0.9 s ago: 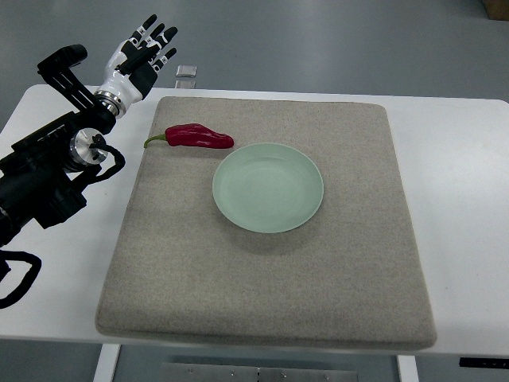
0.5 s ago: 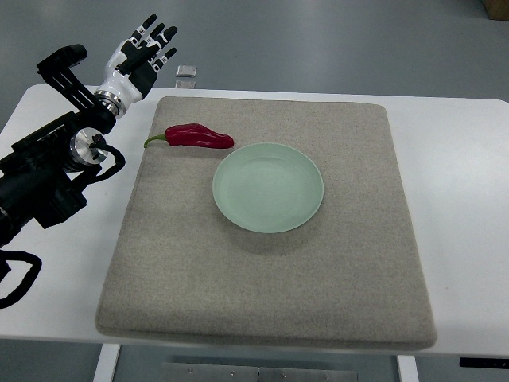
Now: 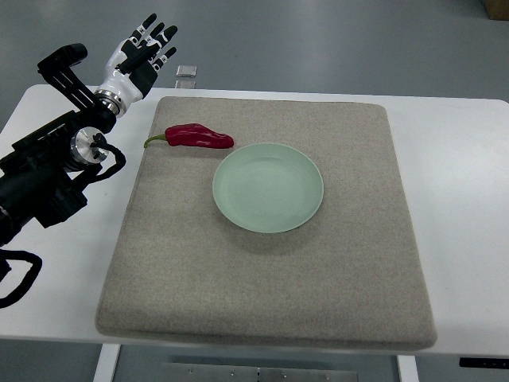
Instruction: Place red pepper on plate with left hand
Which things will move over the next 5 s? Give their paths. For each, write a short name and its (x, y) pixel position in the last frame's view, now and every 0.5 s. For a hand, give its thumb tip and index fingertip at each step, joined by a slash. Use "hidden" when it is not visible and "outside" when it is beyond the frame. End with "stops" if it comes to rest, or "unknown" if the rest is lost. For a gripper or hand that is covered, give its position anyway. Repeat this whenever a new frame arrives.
red pepper: (195, 137) (195, 137) (195, 137) (195, 137) (195, 137) (195, 137) (195, 137) (195, 137) (194, 138) (194, 135) (227, 129)
left robot hand: (176, 28)/(155, 14) (184, 36)/(161, 14) (213, 82)/(200, 40) (216, 116)/(220, 63) (202, 137)/(219, 84) (196, 146)/(217, 99) (196, 151)/(218, 110) (196, 157)/(218, 121) (198, 152)/(215, 128) (200, 142)/(211, 128) (231, 137)/(244, 123)

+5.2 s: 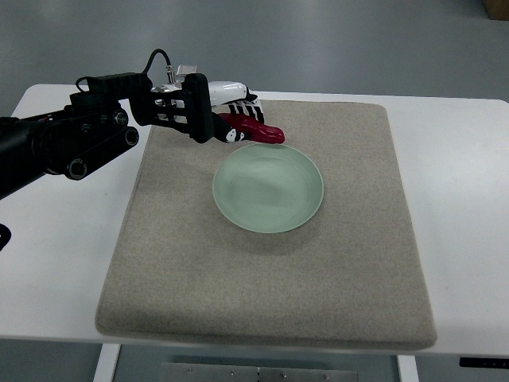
red pepper: (247, 128) (280, 155) (279, 166) (277, 177) (277, 183) stops
left robot hand: (249, 137)/(263, 123) (281, 164)/(297, 150) (269, 159)/(291, 130) (258, 154)/(284, 110) (241, 120)/(259, 78) (216, 45)/(207, 29) (192, 1)/(168, 0) (173, 4)/(148, 0) (177, 7)/(157, 0) (180, 10)/(161, 2) (183, 19)/(164, 8)

